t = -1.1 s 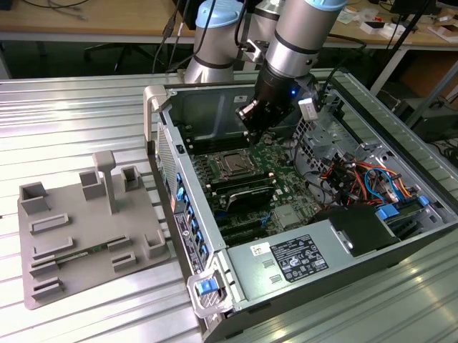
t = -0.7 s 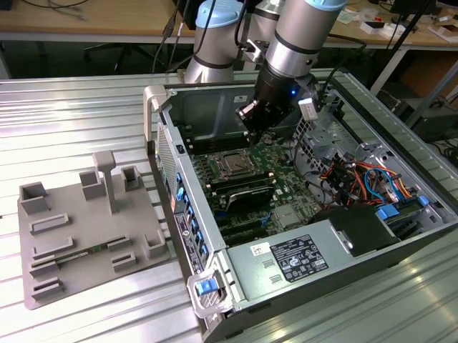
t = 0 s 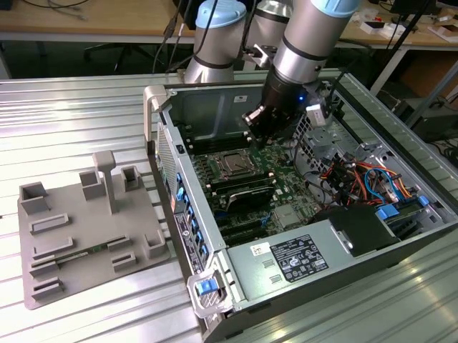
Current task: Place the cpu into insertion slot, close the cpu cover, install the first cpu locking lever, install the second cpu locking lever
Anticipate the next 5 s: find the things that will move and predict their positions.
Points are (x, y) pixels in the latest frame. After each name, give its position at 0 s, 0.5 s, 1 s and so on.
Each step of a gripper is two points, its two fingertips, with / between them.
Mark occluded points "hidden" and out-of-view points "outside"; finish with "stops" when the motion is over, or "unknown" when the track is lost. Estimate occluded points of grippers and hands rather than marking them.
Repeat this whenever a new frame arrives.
gripper: (260, 143)/(260, 143) (263, 147)/(262, 148) (263, 149)/(263, 149) (263, 152)/(262, 153) (256, 155)/(256, 156) (244, 159)/(244, 159) (238, 163)/(238, 163) (235, 166)/(235, 166) (233, 168)/(233, 168) (230, 173)/(229, 173) (225, 175)/(225, 175)

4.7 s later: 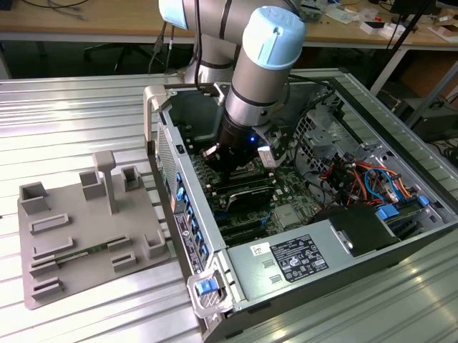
metal CPU socket cover: (216, 165) (216, 165) (216, 165) (216, 165) (216, 165) (216, 165) (217, 165) (221, 164) (227, 164) (232, 164) (234, 164)
gripper: (226, 175)/(226, 175) (224, 175)/(224, 175) (224, 175)/(224, 175) (224, 175)/(224, 175) (223, 175)/(223, 175) (223, 175)/(223, 175) (223, 175)/(223, 175) (225, 172)/(225, 172) (236, 170)/(236, 170) (243, 167)/(243, 167) (246, 160)/(246, 160)

